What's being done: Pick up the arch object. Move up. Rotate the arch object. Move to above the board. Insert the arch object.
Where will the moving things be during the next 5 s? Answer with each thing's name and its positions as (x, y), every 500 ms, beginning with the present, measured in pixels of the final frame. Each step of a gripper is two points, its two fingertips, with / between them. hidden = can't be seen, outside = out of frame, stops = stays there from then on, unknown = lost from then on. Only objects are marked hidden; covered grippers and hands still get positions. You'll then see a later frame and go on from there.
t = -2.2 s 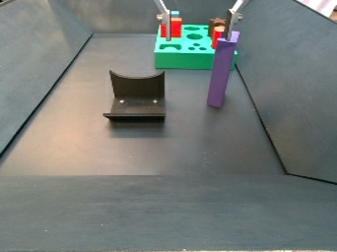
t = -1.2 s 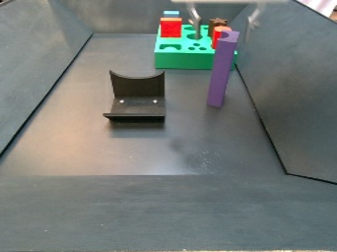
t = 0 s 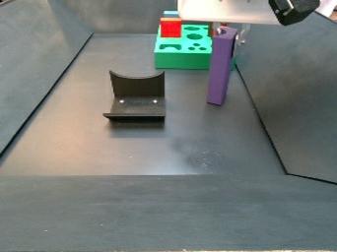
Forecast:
purple arch block: (221, 66) (220, 68) (221, 58) (217, 39) (213, 23) (214, 24) (214, 28) (212, 44) (209, 61) (207, 74) (207, 74)
gripper: (217, 55)/(235, 56) (216, 56)/(233, 58) (216, 49)/(234, 51) (214, 21)/(234, 23) outside outside (210, 5)/(232, 5) (206, 39)/(225, 38) (194, 62)/(228, 62) (192, 41)/(234, 42) (195, 21)/(241, 24)

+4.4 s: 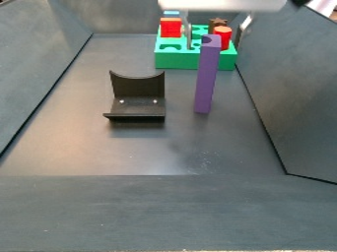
purple arch block: (207, 74) (207, 74) (207, 74) (207, 74) (207, 74) (207, 74) (207, 74) (207, 74) (207, 62) (207, 42) (206, 19)
gripper: (191, 49)/(232, 49) (195, 22)/(240, 23) (196, 20)/(242, 26) (199, 18)/(240, 29) (204, 16)/(235, 30) (210, 16)/(228, 31) (214, 20)/(224, 36) (210, 47)/(218, 66) (210, 51)/(214, 60) (209, 23)/(214, 30) outside

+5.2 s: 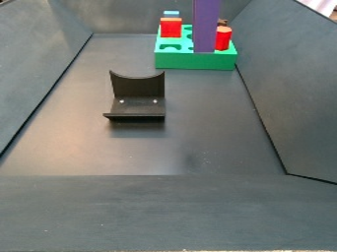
purple arch block: (206, 9) (209, 1) hidden hidden hidden hidden (173, 1) (173, 7) (172, 15) (173, 17) (173, 19)
gripper: outside outside outside outside outside outside outside outside (164, 2)/(178, 2) (161, 4)/(175, 4) (166, 4)/(180, 3)

